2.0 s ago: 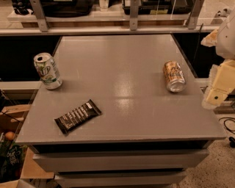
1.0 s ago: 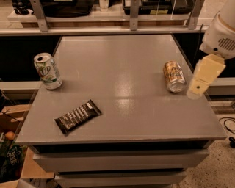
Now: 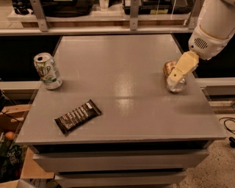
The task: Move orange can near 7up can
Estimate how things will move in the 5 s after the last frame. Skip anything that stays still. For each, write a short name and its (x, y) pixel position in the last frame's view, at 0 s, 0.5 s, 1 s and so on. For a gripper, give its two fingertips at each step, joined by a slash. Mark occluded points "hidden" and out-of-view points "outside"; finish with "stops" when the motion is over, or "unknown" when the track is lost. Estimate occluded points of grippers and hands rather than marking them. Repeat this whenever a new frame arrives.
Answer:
orange can: (174, 76) (174, 76) (174, 76) (172, 78) (168, 79) (165, 77) (159, 72) (159, 72) (157, 72) (141, 73) (123, 76)
robot gripper: (170, 83)/(206, 58) (161, 80)/(204, 62) (153, 80)/(199, 65) (156, 83)/(187, 73) (159, 85)/(181, 75) (157, 84)/(177, 73) (151, 79)/(167, 69) (152, 80)/(167, 69) (151, 80)/(166, 69) (137, 83)/(146, 70) (123, 88)/(126, 73)

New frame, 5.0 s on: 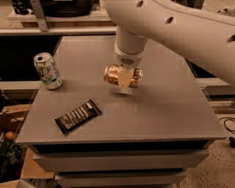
orange can: (123, 76) (109, 79) (107, 78) (99, 74) (90, 70) (83, 68) (79, 68) (77, 67) (76, 66) stops
robot gripper: (123, 88)/(126, 73) (111, 91)/(112, 75) (110, 90)/(110, 74) (102, 85)/(101, 70) (95, 81)/(91, 67) (89, 77)/(83, 64) (85, 77)/(79, 65) (83, 76)/(77, 64) (82, 75)/(76, 63) (81, 74)/(76, 62) (82, 78)/(74, 57)

